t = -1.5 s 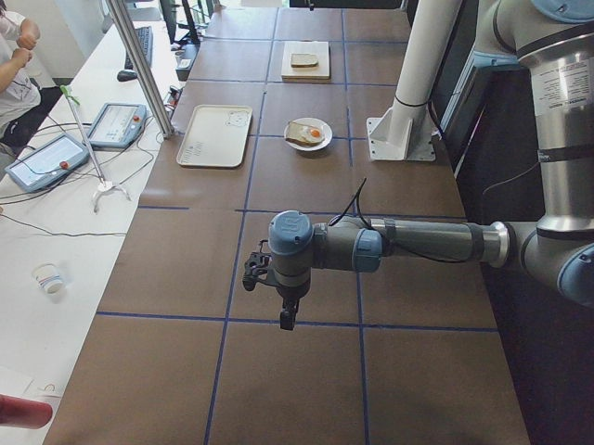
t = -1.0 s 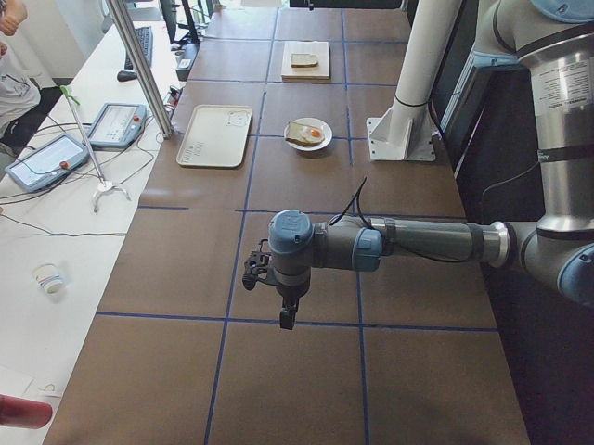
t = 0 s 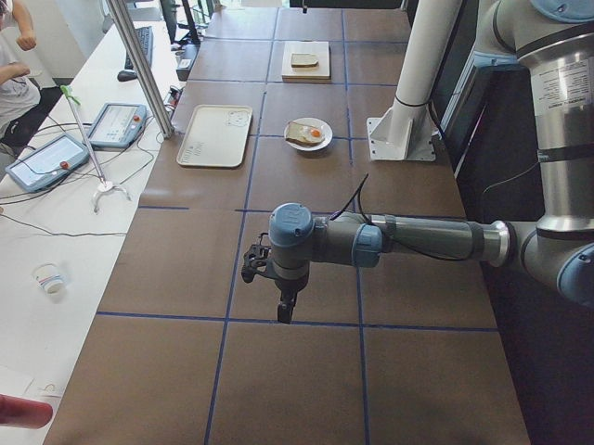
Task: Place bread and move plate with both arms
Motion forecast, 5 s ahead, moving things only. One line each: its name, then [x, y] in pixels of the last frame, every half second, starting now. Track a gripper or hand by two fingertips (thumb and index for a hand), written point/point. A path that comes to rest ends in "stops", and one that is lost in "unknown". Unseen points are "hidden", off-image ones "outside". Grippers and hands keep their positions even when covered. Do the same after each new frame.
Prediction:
plain bread slice: [304, 60] [304, 60] [304, 60] [304, 60] [304, 60] [304, 61] [305, 63] [305, 64] [303, 68] [296, 77] [293, 87]
human hand on the left: [24, 65]/[29, 70] [28, 66]/[32, 72] [32, 68]/[36, 74] [35, 70]/[39, 77] [37, 73]/[41, 79] [29, 66]/[33, 73] [25, 64]/[29, 71] [26, 69]/[30, 77] [28, 69]/[33, 77] [30, 62]/[36, 69] [34, 58]/[40, 65]
human hand on the right: [19, 43]/[25, 48] [24, 45]/[30, 50] [28, 48]/[35, 53] [33, 50]/[39, 55] [36, 52]/[42, 56] [31, 48]/[38, 53] [28, 48]/[35, 52] [27, 52]/[34, 56] [32, 50]/[38, 54] [44, 40]/[49, 43] [53, 35]/[59, 37]
robot's right gripper: [303, 17]/[303, 13] [303, 42]/[303, 37] [307, 52]/[307, 47] [309, 55]/[309, 50] [310, 57]/[309, 52] [310, 57]/[310, 56] [310, 56]/[310, 56] [311, 55]/[311, 55] [309, 53]/[309, 53] [302, 58]/[302, 58] [296, 73]/[296, 73]

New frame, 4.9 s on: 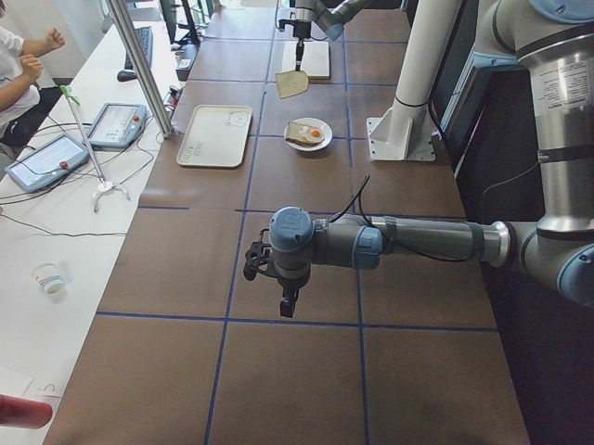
plain bread slice: [291, 83] [297, 101] [303, 118] [307, 127] stops
human hand on the left: [32, 57]/[39, 63] [41, 65]/[46, 72] [49, 74]/[54, 80] [52, 77]/[56, 83] [49, 72]/[54, 79] [46, 71]/[52, 77] [43, 71]/[50, 76] [52, 77]/[58, 83] [49, 74]/[55, 80] [47, 72]/[53, 78] [54, 78]/[59, 83]
human hand on the right: [53, 32]/[58, 34] [55, 47]/[62, 49] [58, 62]/[65, 64] [57, 65]/[64, 67] [51, 56]/[57, 57] [48, 54]/[54, 54] [45, 55]/[51, 54] [52, 66]/[60, 65] [48, 67]/[56, 67] [43, 67]/[51, 68] [47, 73]/[54, 74]
robot's left gripper: [290, 310]/[298, 278] [290, 310]/[298, 278] [290, 311]/[298, 279] [290, 311]/[298, 279] [290, 311]/[298, 279] [286, 307]/[295, 276] [259, 289]/[273, 260] [247, 282]/[263, 254] [258, 259]/[271, 232] [275, 214]/[279, 188] [292, 175]/[290, 151]
robot's right gripper: [297, 69]/[297, 69] [302, 92]/[302, 92] [312, 110]/[312, 110] [313, 114]/[313, 114] [317, 118]/[317, 118] [313, 117]/[314, 115] [290, 93]/[293, 85] [282, 48]/[279, 39] [301, 15]/[295, 7] [310, 6]/outside [310, 6]/outside

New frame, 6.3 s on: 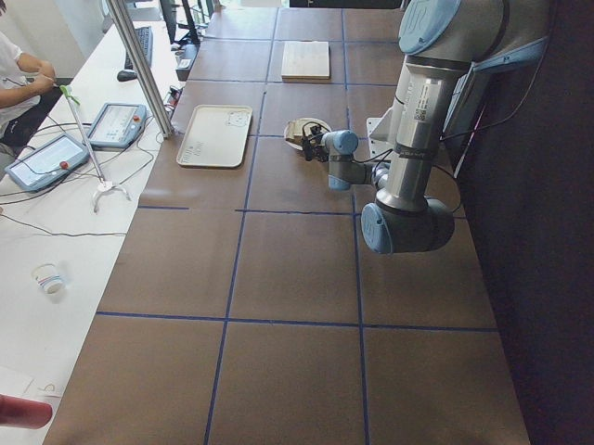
plain bread slice: [309, 129] [308, 128] [307, 128] [303, 119] [294, 108] [256, 114] [217, 120] [211, 121] stops
round white plate: [308, 134] [308, 134] [307, 134] [303, 125] [295, 115] [256, 121] [218, 128] [212, 130] stops
toast with fried egg: [304, 133] [304, 133] [304, 133] [299, 124] [290, 114] [252, 120] [214, 127] [208, 129] stops
human hand on the left: [47, 77]/[53, 83] [52, 85]/[57, 87] [56, 93]/[61, 92] [55, 88]/[63, 89] [52, 78]/[64, 83] outside outside outside outside outside outside
human hand on the right: [46, 73]/[53, 76] [53, 79]/[62, 77] [61, 84]/[71, 79] [61, 81]/[72, 79] [58, 76]/[71, 79] outside outside outside outside outside outside
robot's left gripper: [315, 153]/[311, 137] [313, 151]/[311, 142] [312, 148]/[311, 146] [312, 138]/[312, 137] [301, 127]/[301, 126] [262, 132]/[261, 131] [227, 137]/[226, 136] [223, 137]/[222, 135] [229, 139]/[221, 124] [241, 151]/[233, 131] [248, 167]/[246, 146]

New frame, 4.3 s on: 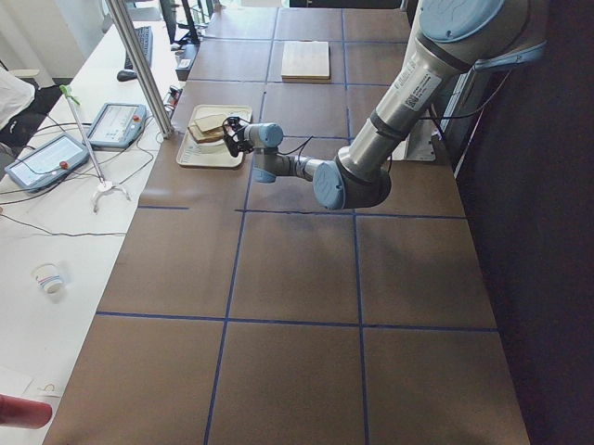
human hand on the left: outside outside outside outside outside outside outside [38, 18]/[46, 23] [74, 48]/[81, 50] [89, 60]/[96, 62] [89, 59]/[97, 62]
robot's left gripper: [238, 146]/[229, 127] [247, 162]/[243, 140] [245, 184]/[251, 166] [237, 223]/[252, 207] [272, 285]/[278, 257] [291, 316]/[299, 284] [295, 326]/[303, 293] [298, 330]/[306, 297] stops

